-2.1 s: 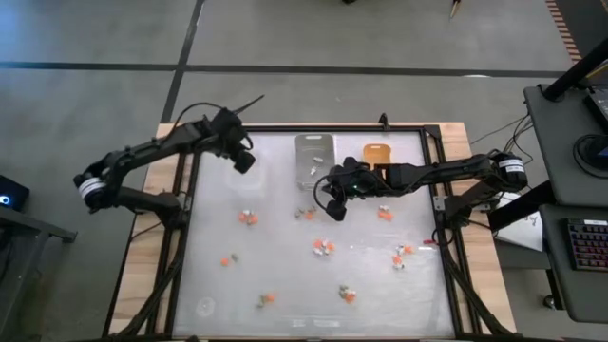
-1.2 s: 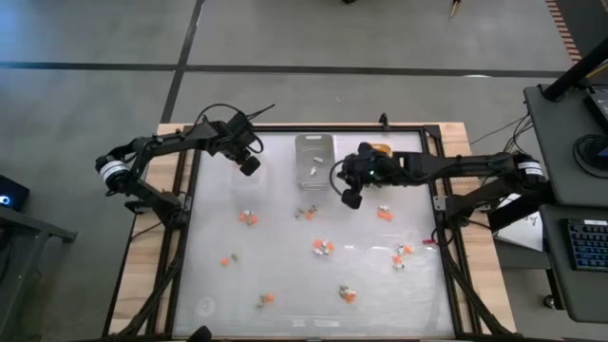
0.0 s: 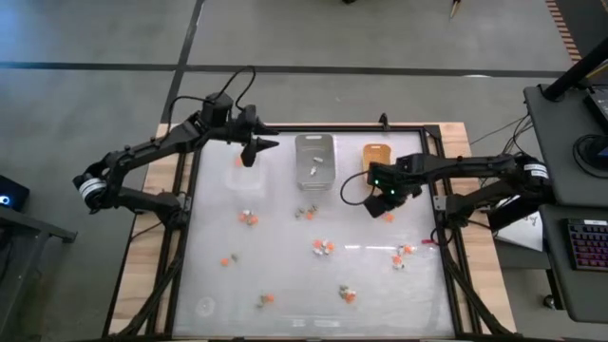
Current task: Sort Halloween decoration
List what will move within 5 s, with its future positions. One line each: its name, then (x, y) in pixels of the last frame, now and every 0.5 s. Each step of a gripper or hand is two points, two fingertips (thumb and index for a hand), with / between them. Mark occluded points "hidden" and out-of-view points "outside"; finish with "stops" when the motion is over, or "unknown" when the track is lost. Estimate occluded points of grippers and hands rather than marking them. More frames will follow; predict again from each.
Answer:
robot's left gripper: (278, 135)/(279, 144) (286, 157)/(284, 165) (293, 181)/(291, 189) (296, 185)/(294, 194) stops
robot's right gripper: (384, 211)/(384, 211) (364, 219)/(364, 219) (330, 204)/(330, 204) (314, 205)/(314, 205) (315, 205)/(315, 205) (313, 208)/(314, 204) (313, 208)/(315, 203) (313, 209)/(314, 205) (313, 208)/(313, 207) (314, 206)/(314, 206) (309, 207)/(309, 207)

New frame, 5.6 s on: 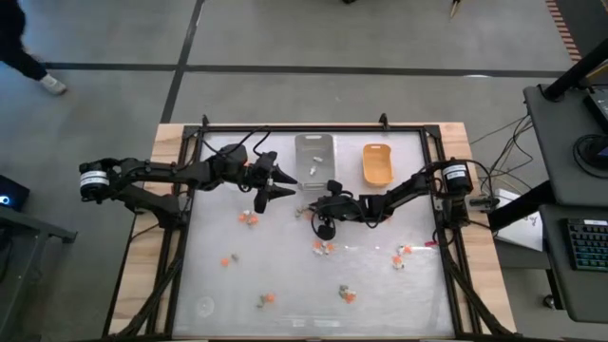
human hand: outside outside (13, 24)/(13, 28) (82, 40)/(79, 46) (130, 51)/(125, 59) (121, 56)/(119, 66) (115, 57)/(112, 65) stops
robot's left gripper: (296, 184)/(295, 192) (296, 184)/(295, 192) (296, 184)/(295, 192) (296, 184)/(295, 192) (296, 184)/(295, 192) (297, 183)/(295, 192) (297, 183)/(295, 191) (298, 179)/(296, 187) (298, 146)/(298, 155) (282, 112)/(285, 119) (278, 137)/(283, 140)
robot's right gripper: (309, 208)/(310, 205) (310, 208)/(311, 204) (312, 209)/(313, 205) (312, 208)/(312, 207) (311, 207)/(311, 207) (312, 204)/(312, 204) (323, 192)/(323, 192) (379, 162)/(379, 162) (378, 162)/(379, 162) (362, 155)/(367, 153) (365, 157)/(368, 156)

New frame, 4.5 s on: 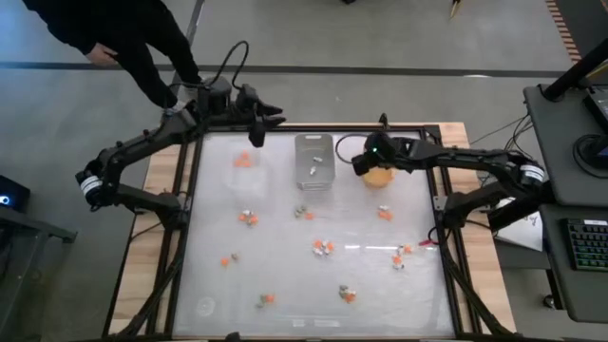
human hand: (117, 53)/(116, 63) (117, 53)/(115, 63) (116, 53)/(114, 63) (115, 53)/(113, 63) (118, 52)/(116, 61) (127, 48)/(126, 56) (147, 39)/(145, 46) (148, 33)/(145, 39) outside outside outside
robot's left gripper: (282, 113)/(285, 120) (279, 136)/(284, 139) (265, 157)/(270, 160) (289, 156)/(291, 164) (280, 209)/(280, 218) (287, 224)/(285, 234) (301, 234)/(300, 244) (316, 242)/(314, 252) (318, 245)/(316, 255) stops
robot's right gripper: (364, 155)/(368, 153) (364, 156)/(367, 156) (370, 162)/(372, 161) (346, 170)/(348, 168) (346, 204)/(347, 202) (353, 221)/(354, 219) (349, 217)/(350, 214) (340, 220)/(341, 217) stops

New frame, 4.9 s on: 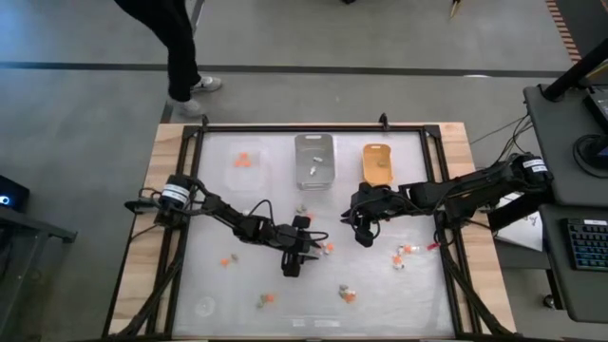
small white figurine: (317, 252) (318, 253) (317, 254) (318, 251) (313, 203) (307, 158) (308, 151) (307, 154) (305, 157) stops
human hand: outside outside outside outside outside outside outside outside outside (191, 10)/(183, 9) (237, 9)/(230, 10)
robot's left gripper: (320, 249)/(318, 258) (318, 251)/(317, 256) (319, 252)/(318, 257) (320, 250)/(319, 254) (315, 203)/(315, 208) (302, 149)/(304, 153) (307, 148)/(309, 151) (302, 147)/(304, 151) (305, 153)/(309, 161) (311, 189)/(312, 199) (300, 204)/(301, 214)
robot's right gripper: (341, 221)/(342, 217) (341, 221)/(342, 217) (341, 221)/(342, 217) (341, 221)/(342, 217) (340, 219)/(340, 216) (339, 207)/(340, 203) (342, 182)/(344, 179) (336, 184)/(338, 181) (334, 196)/(335, 194) (352, 216)/(354, 214) (378, 218)/(381, 217)

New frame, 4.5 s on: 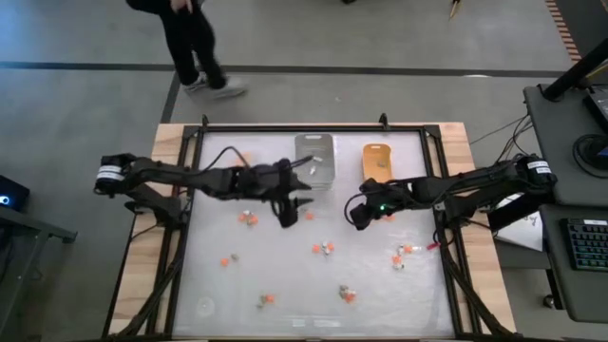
human hand: (191, 10)/(183, 9) (237, 9)/(230, 10) (283, 8)/(278, 11) outside (426, 14)/(420, 20) outside outside outside outside outside outside
robot's left gripper: (311, 189)/(312, 199) (300, 204)/(301, 214) (301, 202)/(302, 212) (301, 196)/(302, 207) stops
robot's right gripper: (352, 216)/(354, 214) (378, 218)/(381, 217) (391, 214)/(394, 213) (386, 219)/(391, 217) (386, 217)/(390, 214) (384, 219)/(392, 213) (390, 220)/(396, 214) (385, 221)/(390, 217) (383, 220)/(384, 219) (384, 223)/(384, 223) (365, 219)/(365, 219)

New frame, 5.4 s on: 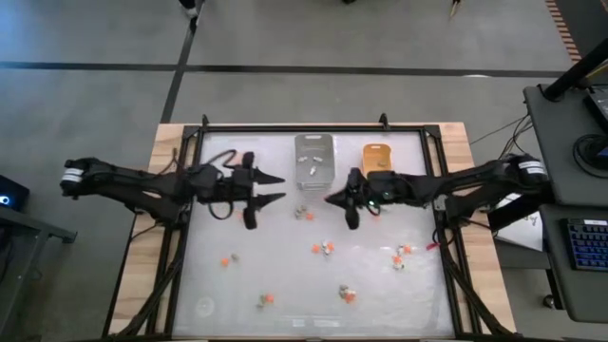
small orange pumpkin: (328, 197) (289, 168) (263, 158) (253, 161) hidden hidden (236, 172) stops
robot's left gripper: (284, 181)/(285, 193) (265, 175)/(266, 187) (249, 168)/(249, 180) (251, 169)/(251, 181) (251, 168)/(251, 180) (258, 182)/(258, 192) (260, 210)/(262, 218) (247, 218)/(253, 224) stops
robot's right gripper: (324, 198)/(324, 198) (287, 168)/(287, 168) (262, 159)/(262, 159) (252, 161)/(252, 161) (251, 165)/(254, 160) (260, 179)/(262, 171) (291, 187)/(292, 180) (304, 191)/(305, 184) stops

